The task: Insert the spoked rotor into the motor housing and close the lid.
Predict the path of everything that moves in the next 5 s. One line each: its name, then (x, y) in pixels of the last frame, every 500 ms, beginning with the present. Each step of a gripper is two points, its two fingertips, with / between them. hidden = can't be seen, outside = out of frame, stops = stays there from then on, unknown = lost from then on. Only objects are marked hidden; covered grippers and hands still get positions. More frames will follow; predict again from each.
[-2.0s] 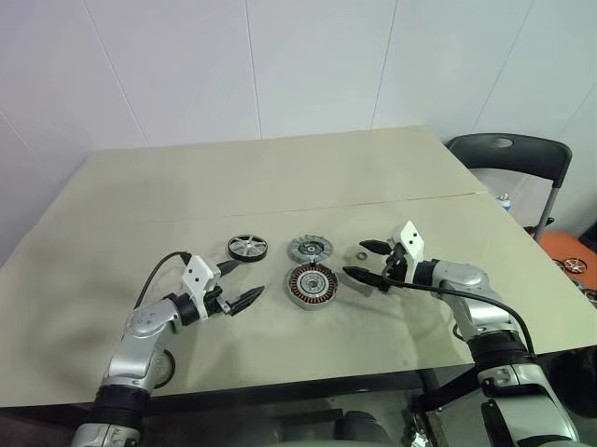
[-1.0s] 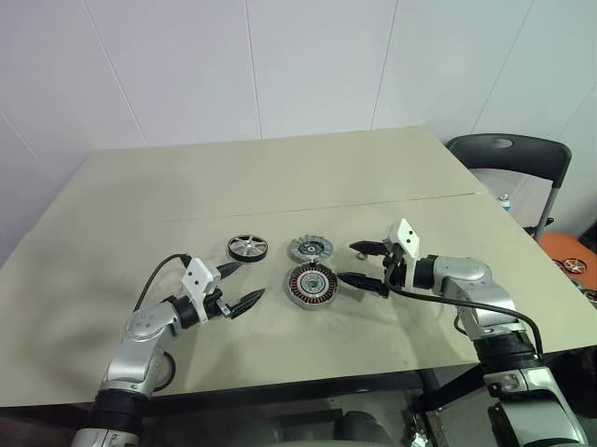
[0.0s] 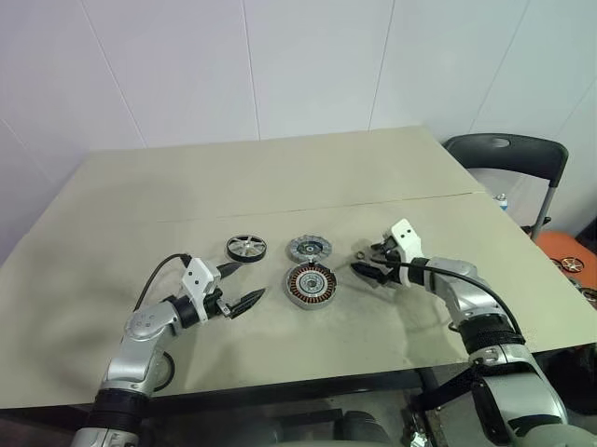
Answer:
small metal ring: (360, 255) (360, 255) (359, 256) (358, 258) (356, 259) (354, 261) (324, 272) (310, 280) stops
right gripper: (370, 247)/(350, 264) (362, 250)/(355, 257) (362, 249)/(348, 264) (355, 249)/(341, 266) (359, 250)/(343, 265) (354, 256)/(348, 264) (325, 266)/(320, 273) (310, 273)/(306, 282) stops

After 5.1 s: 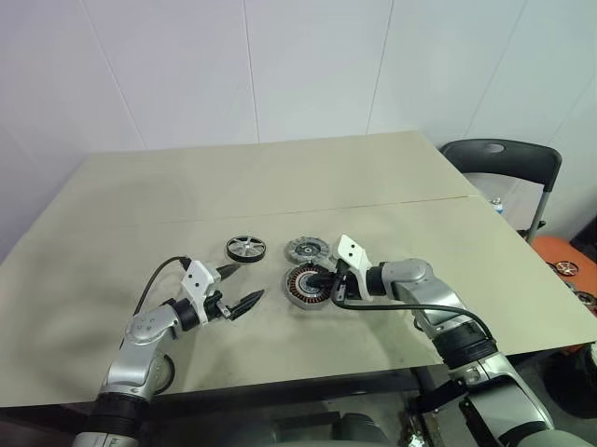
spoked rotor: (245, 249) (242, 250) (242, 250) (254, 250) (272, 255) (293, 265) (311, 274) (312, 278) (301, 277) (293, 278) (302, 282)
left gripper: (241, 264)/(264, 290) (241, 264)/(264, 290) (230, 271)/(256, 277) (247, 250)/(260, 243) (270, 248)/(278, 238) (288, 261)/(296, 248) (311, 267)/(319, 257) (314, 270)/(321, 260) (307, 264)/(314, 254) (299, 263)/(305, 254) (305, 266)/(311, 257)
right gripper: (309, 277)/(305, 284) (306, 273)/(302, 280) (298, 244)/(292, 250) (305, 240)/(303, 245) (314, 242)/(312, 248) (326, 248)/(325, 254) (322, 251)/(321, 256) (321, 250)/(319, 255) stops

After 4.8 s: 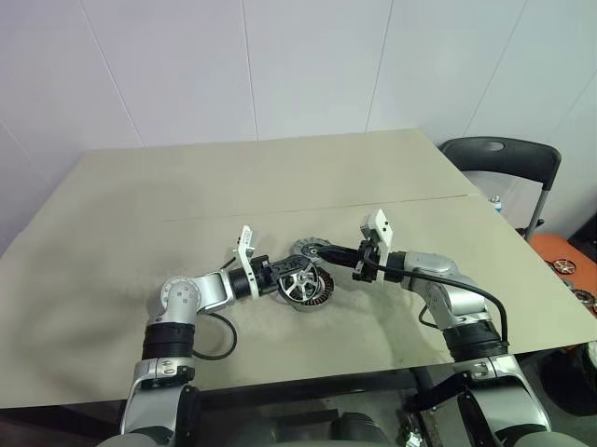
spoked rotor: (300, 283) (304, 280) (307, 277) (312, 280) (315, 282) (317, 284) (312, 295) (316, 298) stops
grey round motor lid: (312, 251) (312, 251) (312, 251) (312, 251) (312, 251) (312, 251) (326, 258) (329, 261) stops
left gripper: (304, 267)/(311, 259) (306, 264)/(312, 255) (308, 262)/(314, 252) (312, 264)/(319, 254) (314, 266)/(321, 256) (317, 267)/(323, 257) (312, 264)/(316, 253) (312, 262)/(316, 253) (278, 239)/(284, 232) (262, 240)/(267, 232) (256, 241)/(260, 232)
right gripper: (318, 248)/(316, 253) (319, 247)/(317, 253) (320, 247)/(318, 253) (320, 247)/(318, 252) (321, 247)/(319, 252) (321, 248)/(319, 252) (320, 250)/(318, 254) (321, 250)/(319, 255) (327, 266)/(326, 274) (323, 262)/(321, 282) (320, 264)/(317, 277)

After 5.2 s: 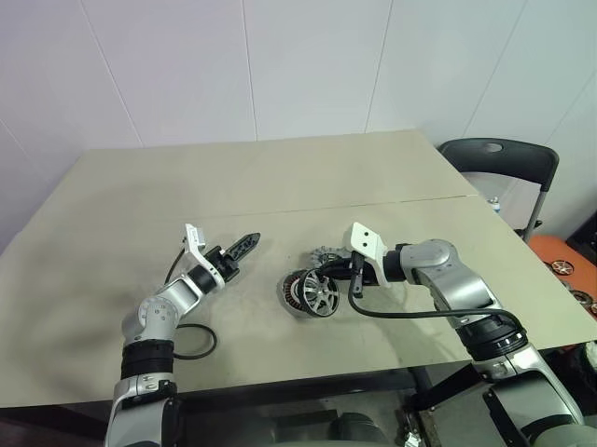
spoked rotor: (318, 293) (312, 286) (314, 287) (310, 284) (305, 284) (302, 289) (299, 289) (298, 289) (298, 291) (298, 282) (307, 281)
left gripper: (256, 241)/(260, 233) (256, 242)/(260, 234) (254, 247)/(260, 242) (253, 250)/(259, 247) (254, 251)/(259, 248) (253, 251)/(259, 248) (255, 252)/(261, 249) (258, 252)/(266, 250) (259, 254)/(267, 252) stops
right gripper: (320, 265)/(316, 272) (311, 256)/(309, 264) (308, 259)/(306, 267) (302, 257)/(301, 265) (298, 257)/(299, 265) (300, 261)/(304, 273) (297, 260)/(301, 276) (292, 262)/(292, 276) (282, 274)/(284, 291) (291, 265)/(293, 283) (292, 271)/(294, 289)

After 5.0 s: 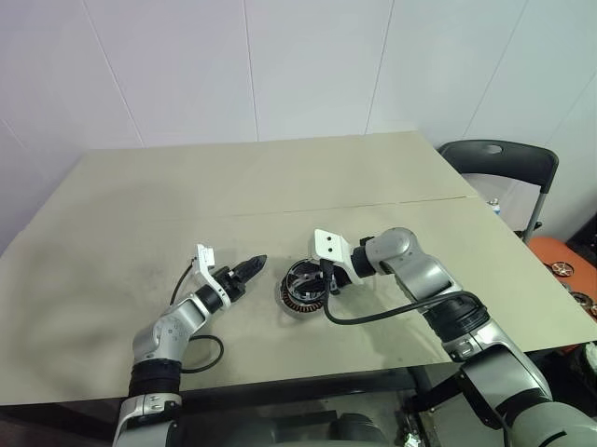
spoked rotor: (307, 281) (308, 286) (299, 286) (298, 290) (299, 289) (297, 288) (295, 283) stops
left gripper: (260, 256)/(268, 255) (259, 258)/(267, 257) (260, 258)/(267, 257) (262, 259)/(269, 258) (263, 259)/(271, 258) (263, 259)/(271, 258) (264, 260)/(272, 259) (265, 260)/(272, 259) (262, 261)/(270, 259) (254, 262)/(263, 261) (235, 255)/(246, 254)
right gripper: (292, 271)/(294, 289) (289, 277)/(290, 294) (280, 273)/(281, 289) (281, 267)/(281, 283) (294, 261)/(293, 278) (299, 278)/(300, 294) (297, 276)/(296, 285) (295, 272)/(293, 285) (294, 266)/(292, 289) (296, 266)/(296, 287) (297, 267)/(298, 287)

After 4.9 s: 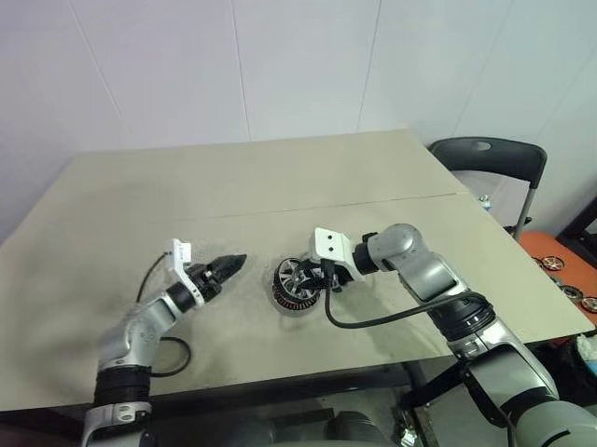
left gripper: (236, 255)/(247, 254) (231, 254)/(243, 255) (226, 253)/(240, 255) (226, 253)/(240, 255) (231, 255)/(244, 257) (241, 257)/(254, 260) (262, 289)/(271, 303) (262, 284)/(272, 299) stops
right gripper: (297, 266)/(298, 287) (298, 269)/(299, 289) (299, 271)/(301, 291) (299, 270)/(300, 305) (296, 257)/(298, 277) (289, 273)/(286, 278) (330, 282)/(327, 287) (324, 279)/(321, 284) (320, 269)/(317, 275) (318, 257)/(316, 263) (319, 264)/(317, 267)

